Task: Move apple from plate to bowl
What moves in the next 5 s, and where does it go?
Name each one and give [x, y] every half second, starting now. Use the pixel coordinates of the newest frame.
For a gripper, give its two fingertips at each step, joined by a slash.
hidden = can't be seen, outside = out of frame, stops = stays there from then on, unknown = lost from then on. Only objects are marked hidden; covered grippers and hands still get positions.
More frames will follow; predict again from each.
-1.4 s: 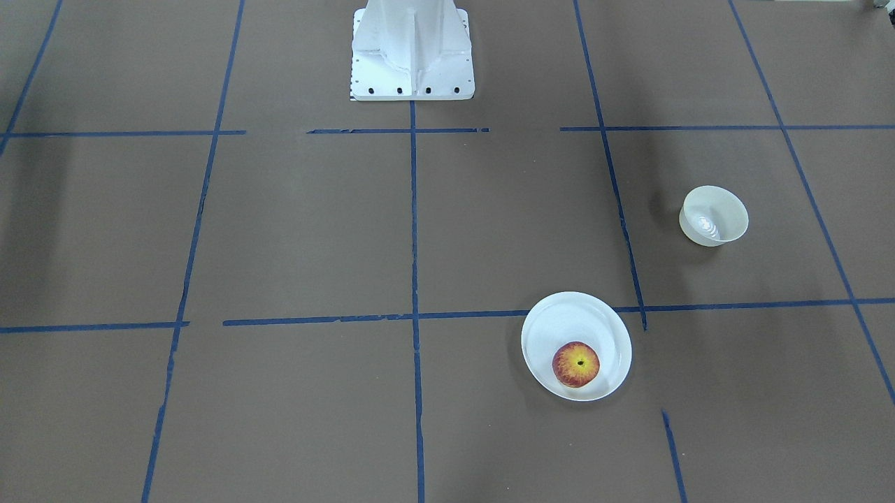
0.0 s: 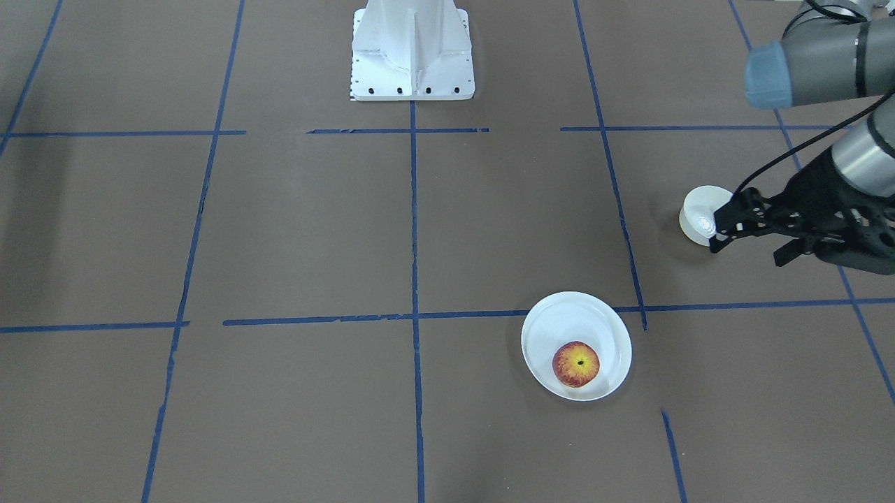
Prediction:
red-yellow apple: [576, 365] [576, 365] [576, 365] [576, 365] [576, 365] [576, 365] [595, 346] [662, 276] [729, 207] [751, 207] [746, 210]
robot's left gripper: [776, 263]/[716, 249] [673, 327]/[614, 324] [622, 364]/[566, 366] [606, 371]/[552, 373] [602, 367]/[550, 369] [596, 360]/[545, 361] [604, 363]/[565, 364] [676, 290]/[633, 289] [743, 203]/[703, 199] [762, 211]/[727, 209] [742, 215]/[710, 213]

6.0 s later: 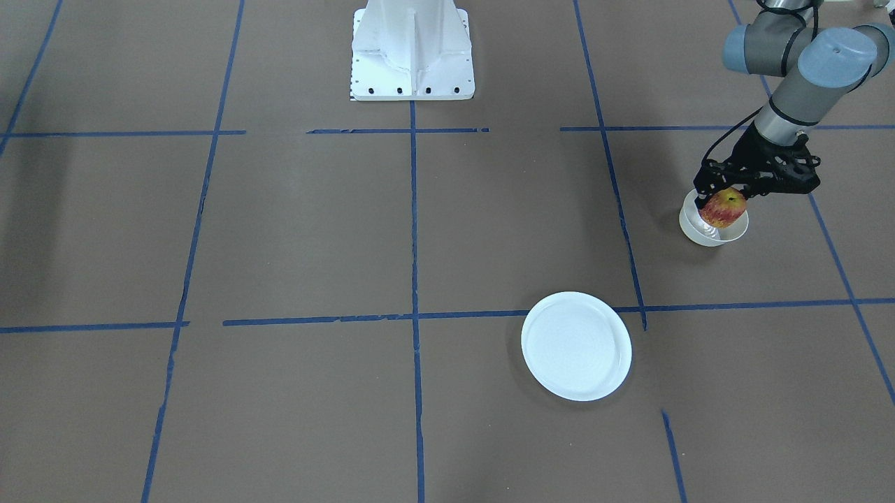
red-yellow apple: [723, 207] [716, 207] [710, 207] stops
robot's left gripper: [729, 209]/[697, 208] [736, 206]/[692, 203] [745, 205]/[697, 200] [825, 235]/[763, 225] outside/[871, 223] outside outside stops

